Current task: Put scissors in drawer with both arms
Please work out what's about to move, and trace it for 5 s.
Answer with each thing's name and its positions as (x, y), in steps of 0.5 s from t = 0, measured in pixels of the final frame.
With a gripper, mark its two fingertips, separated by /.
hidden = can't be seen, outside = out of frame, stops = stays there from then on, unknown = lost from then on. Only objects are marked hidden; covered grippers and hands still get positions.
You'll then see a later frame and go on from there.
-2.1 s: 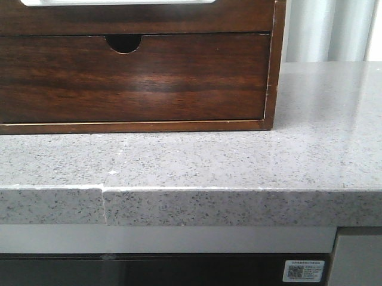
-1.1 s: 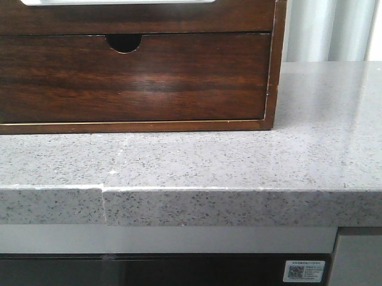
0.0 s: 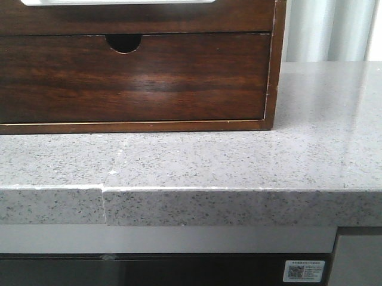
dark wooden drawer with white handle: (136, 16) (136, 16) (136, 16) (136, 16) (136, 16) (136, 16) (136, 16) (136, 16) (136, 16) (139, 16) (150, 21)
left gripper: outside outside outside outside outside (13, 18)/(8, 10) (32, 10)/(25, 2) (53, 22)/(48, 15) (56, 8)/(51, 1) (54, 2)/(49, 0) outside

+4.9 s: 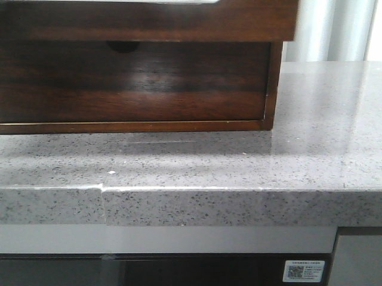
dark wooden drawer with white handle: (147, 20) (160, 25) (164, 29) stops

